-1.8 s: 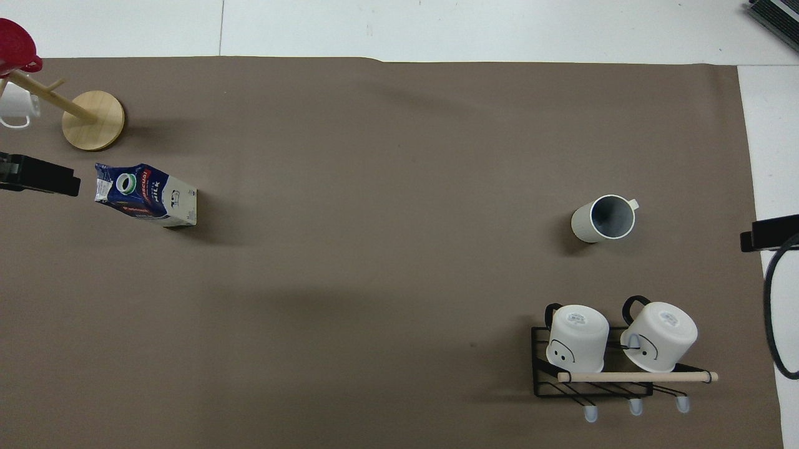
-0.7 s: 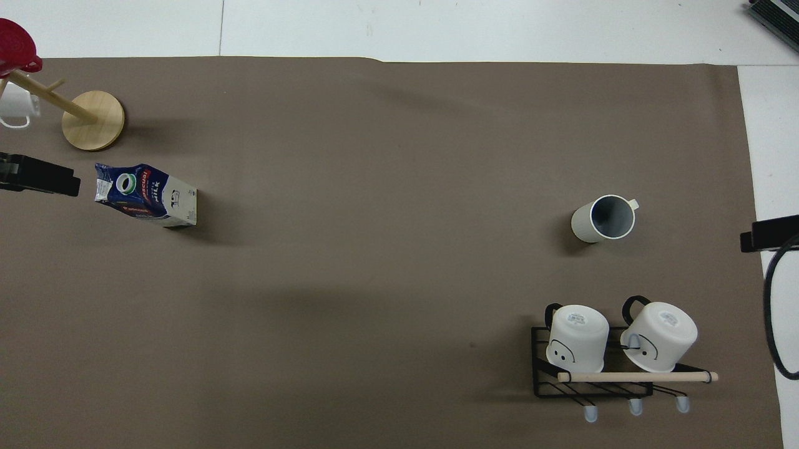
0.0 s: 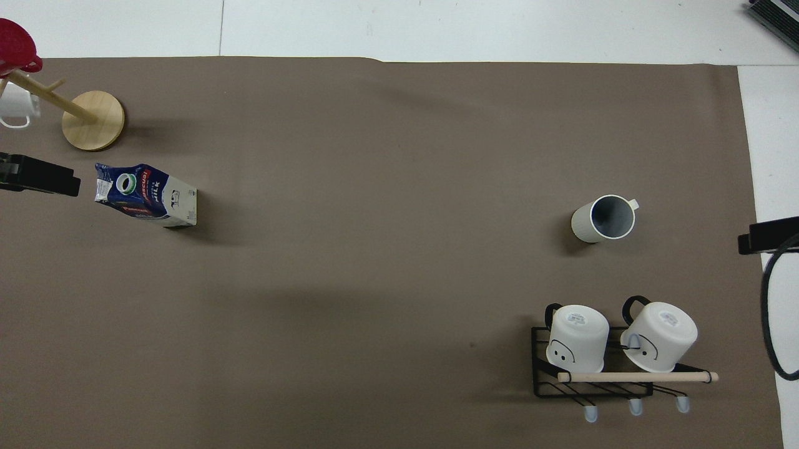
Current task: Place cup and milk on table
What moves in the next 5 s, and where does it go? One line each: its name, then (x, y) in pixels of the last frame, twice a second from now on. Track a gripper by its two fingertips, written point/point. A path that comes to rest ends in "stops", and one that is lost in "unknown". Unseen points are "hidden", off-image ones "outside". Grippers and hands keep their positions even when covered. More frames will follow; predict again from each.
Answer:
white mug with grey interior: (604, 218) (604, 218) (604, 218) (604, 218) (604, 218) (604, 218) (603, 218) (602, 214) (600, 204) (581, 198) hidden
robot's right gripper: outside/(746, 244) (788, 232)/(715, 229) (694, 207)/(634, 208) (630, 198)/(579, 201) (610, 212)/(563, 215) (604, 219)/(559, 222) (593, 220)/(567, 222) (580, 218)/(578, 218) (578, 203)/(576, 204) (532, 198)/(530, 198) (471, 212)/(469, 213)

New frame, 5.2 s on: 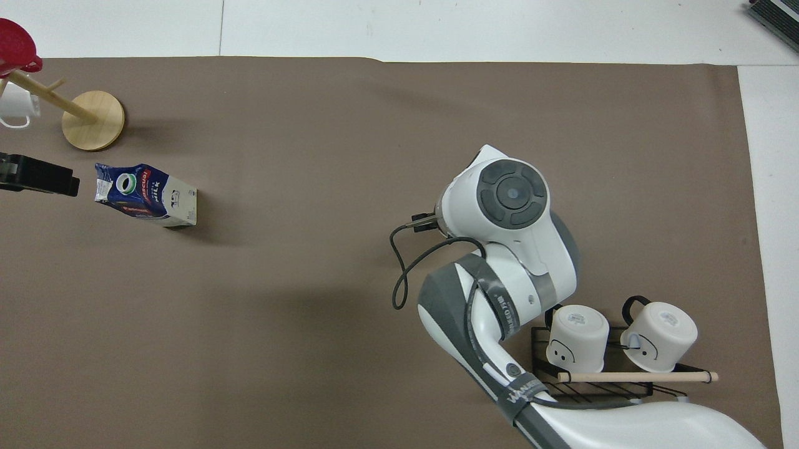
robot's left gripper: (69, 185)/outside (69, 185)/outside (69, 185)/outside (69, 185)/outside (69, 185)/outside (69, 185)/outside (69, 185)/outside (64, 185)/outside (55, 171)/outside (95, 165)/(27, 159) (111, 169)/(49, 165)
robot's right gripper: (445, 219)/(444, 219) (408, 224)/(406, 225) (411, 219)/(409, 219) (412, 219)/(410, 220) (420, 215)/(403, 219) (447, 201)/(401, 207) (511, 202)/(458, 201) (597, 201)/(538, 192) (673, 213)/(606, 202) (782, 223)/(705, 208) outside/(729, 217)

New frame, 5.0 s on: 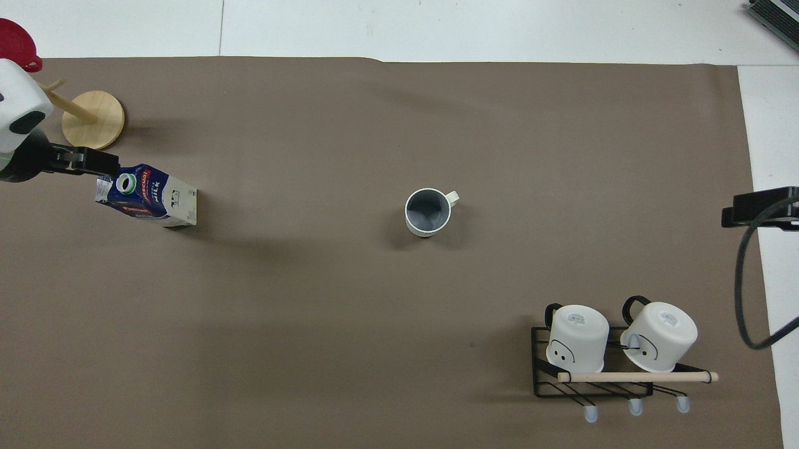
blue and white milk carton: (147, 195) (147, 195) (147, 195) (151, 193) (213, 187) (280, 196) (313, 205) (344, 207) (367, 207) stops
robot's left gripper: (111, 169)/(49, 165) (131, 174)/(73, 170) (148, 184)/(94, 180) (142, 185)/(114, 183) (206, 177)/(181, 175) (281, 187)/(256, 188) (323, 203)/(299, 204) (351, 201)/(328, 204) (378, 203)/(354, 206) (389, 198)/(337, 205) (339, 177)/(278, 185)
robot's right gripper: outside/(729, 217) outside/(737, 232) outside/(740, 242) stops

